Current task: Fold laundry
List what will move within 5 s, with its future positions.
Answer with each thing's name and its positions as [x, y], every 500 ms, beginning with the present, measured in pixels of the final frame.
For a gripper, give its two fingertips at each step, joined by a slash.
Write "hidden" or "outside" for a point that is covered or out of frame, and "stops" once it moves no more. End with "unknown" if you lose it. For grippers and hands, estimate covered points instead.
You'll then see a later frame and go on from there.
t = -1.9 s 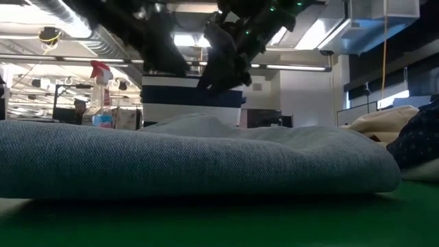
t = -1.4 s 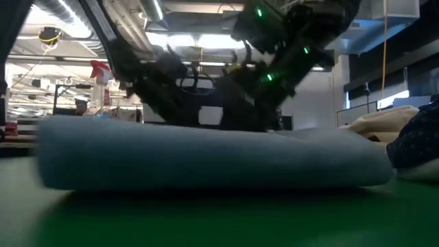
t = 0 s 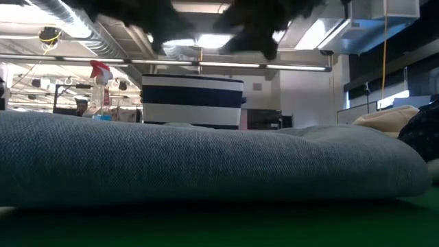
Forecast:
light blue folded jeans: [202, 163] [202, 163] [202, 163] [202, 163] [203, 163] [205, 168] [208, 172] [209, 173] [211, 133] [213, 93] [180, 83]
left gripper: [194, 33]/[159, 54] outside outside outside outside [87, 139]/[53, 149] [94, 154]/[22, 210] [93, 158]/[48, 214] outside outside outside
right gripper: [213, 27]/[221, 52] outside outside outside outside [304, 138]/[356, 153] [319, 153]/[384, 172] [324, 175]/[383, 207] outside outside outside

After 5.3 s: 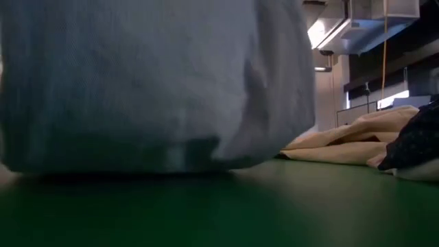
light blue folded jeans: [156, 82] [130, 80] [124, 97] [118, 114] [111, 132] [111, 132] [111, 132] [110, 133] [105, 135] [89, 136] [91, 135]
left gripper: outside outside outside outside [64, 45]/[60, 54] [87, 48]/[81, 56] [111, 63]/[102, 68] [133, 112]/[122, 115] [135, 130]/[122, 133] [138, 123]/[124, 127] [146, 80]/[134, 80]
right gripper: outside outside outside outside [124, 95]/[139, 104] [152, 65]/[162, 76] [176, 45]/[183, 57] [186, 67]/[192, 76] [192, 73]/[196, 85] [193, 68]/[197, 83] [174, 70]/[182, 84]

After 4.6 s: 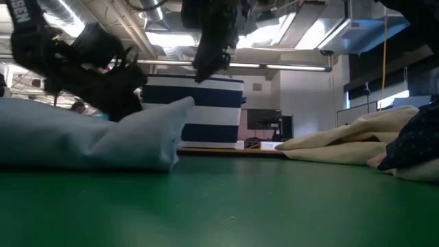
light blue folded jeans: [86, 136] [93, 134] [91, 135] [96, 140] [101, 146] [126, 146] [133, 145] [132, 145] [130, 146] [128, 146] [126, 145]
left gripper: [139, 122]/[125, 126] [148, 69]/[136, 69] [91, 127]/[74, 127] [74, 132]/[55, 132] [58, 138]/[37, 138] [77, 111]/[60, 110] [109, 72]/[80, 73] [117, 85]/[86, 86] [118, 111]/[89, 112] [120, 137]/[93, 137] [110, 139]/[88, 139]
right gripper: [193, 67]/[198, 82] [169, 71]/[178, 84] [180, 122]/[193, 133] [169, 127]/[187, 134] [159, 133]/[180, 136] [186, 118]/[196, 119] [204, 64]/[214, 77] [205, 76]/[219, 88] [204, 106]/[221, 114] [202, 136]/[223, 141] [189, 136]/[206, 141]

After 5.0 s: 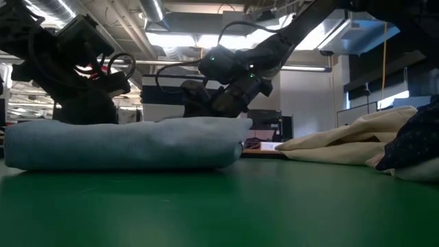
light blue folded jeans: [126, 145] [122, 145] [114, 145] [139, 117] [170, 65] [193, 38] [209, 61] [205, 77] [193, 81] [199, 81] [200, 80]
navy and white striped basket: [192, 111] [192, 111] [192, 111] [192, 111] [192, 111] [192, 111] [192, 111] [182, 111] [175, 111] [182, 110] [186, 110]
left gripper: [110, 139]/[88, 139] [110, 139]/[88, 139] [117, 129]/[101, 130] [128, 65]/[102, 64] outside outside outside outside outside outside [170, 38]/[161, 33]
right gripper: [189, 136]/[206, 141] [189, 136]/[199, 139] [179, 134]/[188, 138] [177, 90]/[184, 94] [191, 36]/[196, 42] [209, 26]/[212, 31] [212, 54]/[215, 59] [199, 70]/[202, 75] [192, 73]/[195, 77] [204, 76]/[209, 80] [205, 73]/[209, 77]

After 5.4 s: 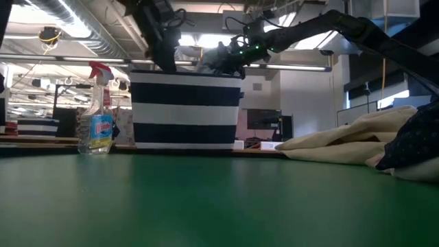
light blue folded jeans: [199, 80] [200, 80] [201, 79] [202, 78] [204, 81] [206, 86] hidden hidden hidden hidden hidden
navy and white striped basket: [185, 110] [185, 110] [190, 109] [197, 107] [202, 106] [201, 104] [201, 103] [202, 104] stops
left gripper: [174, 73]/[169, 74] [171, 72]/[166, 73] [177, 71]/[171, 72] [188, 70]/[182, 70] [195, 70]/[188, 69] [196, 69]/[188, 68] [196, 67]/[188, 65] [194, 67]/[187, 66] [194, 67]/[187, 66] [194, 64]/[183, 59] [194, 57]/[176, 48]
right gripper: [204, 71]/[208, 76] [204, 71]/[208, 76] [204, 70]/[208, 74] [204, 67]/[209, 72] [207, 71]/[213, 75] [204, 70]/[214, 79] [203, 65]/[218, 78] [223, 75]/[239, 81] [225, 88]/[240, 92] [226, 71]/[241, 75] [225, 35]/[241, 40]

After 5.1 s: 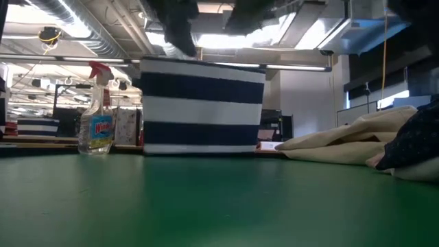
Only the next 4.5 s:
navy patterned garment: [416, 137] [416, 137] [416, 137] [416, 137] [407, 132] [355, 92] [324, 68] [324, 68] [324, 68] [329, 66]
white folded garment: [420, 171] [420, 171] [420, 171] [420, 171] [413, 165] [335, 133] [288, 114] [288, 114] [288, 114] [289, 110]
pink striped folded garment: [384, 165] [384, 165] [384, 165] [384, 165] [377, 168] [328, 167] [299, 166] stops
left gripper: [194, 56]/[175, 45] [208, 25]/[184, 25] outside [201, 21]/[208, 5] [206, 15]/[195, 11] [212, 14]/[201, 10] [237, 23]/[207, 23] [275, 39]/[215, 46] [288, 45]/[223, 55] [268, 62]/[225, 69]
right gripper: [225, 27]/[241, 33] outside outside outside outside outside [369, 38]/[394, 37] [393, 45]/[416, 54] [408, 79]/[420, 108] [412, 89]/[429, 120]

